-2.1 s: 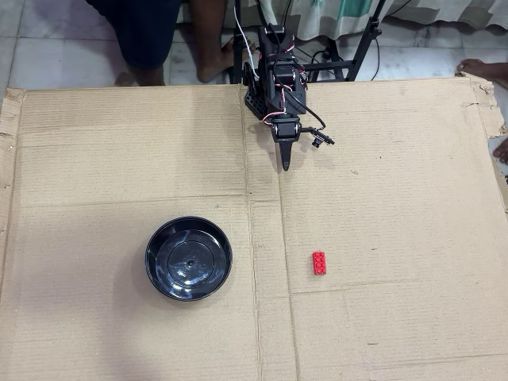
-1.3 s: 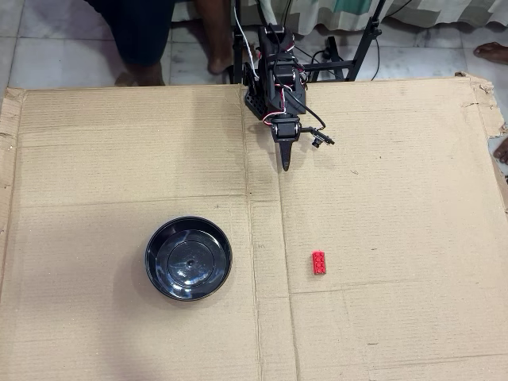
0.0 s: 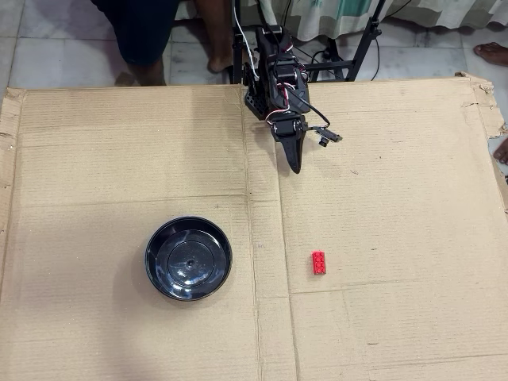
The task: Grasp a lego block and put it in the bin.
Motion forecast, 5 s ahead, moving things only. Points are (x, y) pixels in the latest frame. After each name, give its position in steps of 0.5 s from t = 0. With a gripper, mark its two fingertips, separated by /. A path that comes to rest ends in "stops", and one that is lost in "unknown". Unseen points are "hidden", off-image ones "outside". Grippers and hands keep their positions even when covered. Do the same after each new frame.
gripper: (296, 174)/(296, 174) (307, 168)/(306, 168) (324, 177)/(308, 182) (334, 207)/(315, 210) (339, 238)/(320, 239) (339, 263)/(320, 263) (328, 271)/(310, 271) (325, 267)/(308, 267) (332, 265)/(315, 265) (329, 263)/(321, 262) (325, 266)/(316, 265)

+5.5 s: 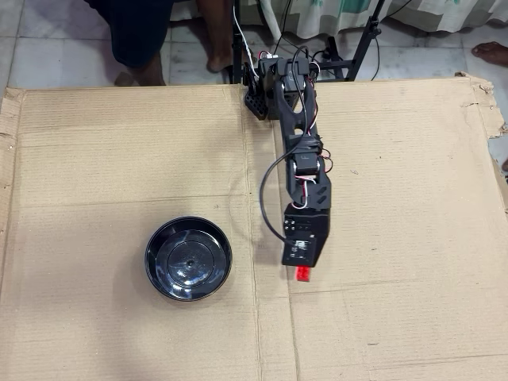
red lego block: (303, 268) (255, 262) (212, 251) (191, 245) (194, 256) (202, 272) stops
gripper: (312, 267)/(302, 267) (265, 265)/(256, 263) (222, 256)/(214, 252) (199, 248)/(192, 244) (199, 248)/(177, 236) (216, 254)/(190, 244) (249, 258)/(220, 257) (286, 232)/(264, 239) (294, 200)/(283, 209) (290, 179)/(285, 185) (286, 180)/(285, 185)

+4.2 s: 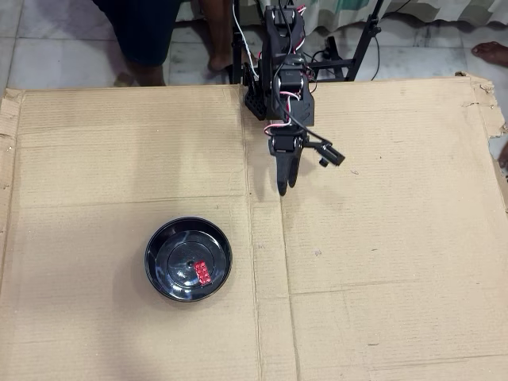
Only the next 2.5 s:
gripper: (291, 189)/(283, 197) (288, 179)/(284, 185) (285, 180)/(285, 185) (284, 180)/(285, 183) (282, 173)/(282, 173) (282, 170)/(282, 170)

